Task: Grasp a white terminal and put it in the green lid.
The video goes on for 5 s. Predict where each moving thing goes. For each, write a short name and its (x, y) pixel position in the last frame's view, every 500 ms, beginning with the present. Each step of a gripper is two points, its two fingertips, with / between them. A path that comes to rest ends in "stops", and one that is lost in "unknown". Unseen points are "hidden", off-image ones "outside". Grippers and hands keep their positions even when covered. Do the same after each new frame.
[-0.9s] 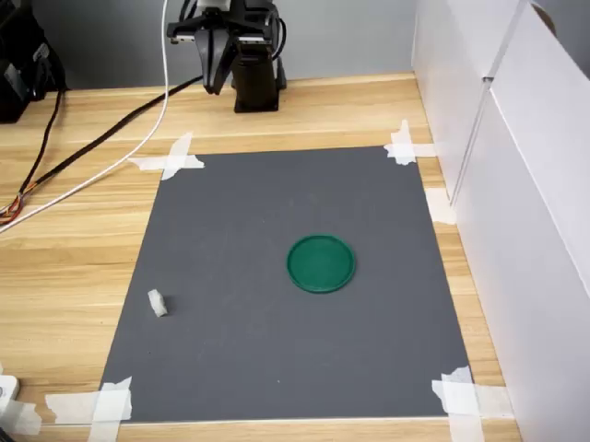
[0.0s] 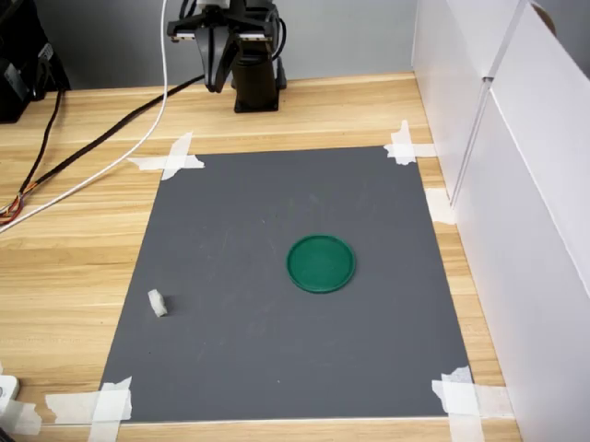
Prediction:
white terminal: (158, 303) (158, 303) (158, 303) (158, 303) (158, 303) (158, 303) (158, 303) hidden hidden hidden (179, 285)
gripper: (214, 91)/(214, 91) (205, 106)/(205, 106) (181, 140)/(181, 140) (158, 169)/(158, 169) (169, 186)/(165, 187) (194, 203)/(137, 212) (172, 225)/(111, 239) (166, 261)/(115, 283) (172, 289)/(122, 313) (177, 295)/(138, 316) (165, 294)/(157, 298)

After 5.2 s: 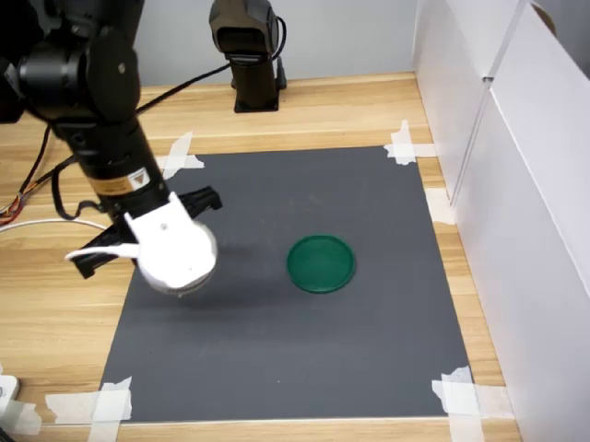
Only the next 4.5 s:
white terminal: (179, 285) (265, 241) (285, 246) (304, 250) (319, 254) stops
gripper: (178, 281)/(169, 287) (263, 237)/(256, 243) (321, 225)/(316, 232) (318, 242)/(313, 248) (320, 247)/(313, 257) (337, 240)/(311, 268) (328, 143)/(317, 145) (249, 37)/(249, 37) (187, 60)/(187, 60) (203, 88)/(203, 88)

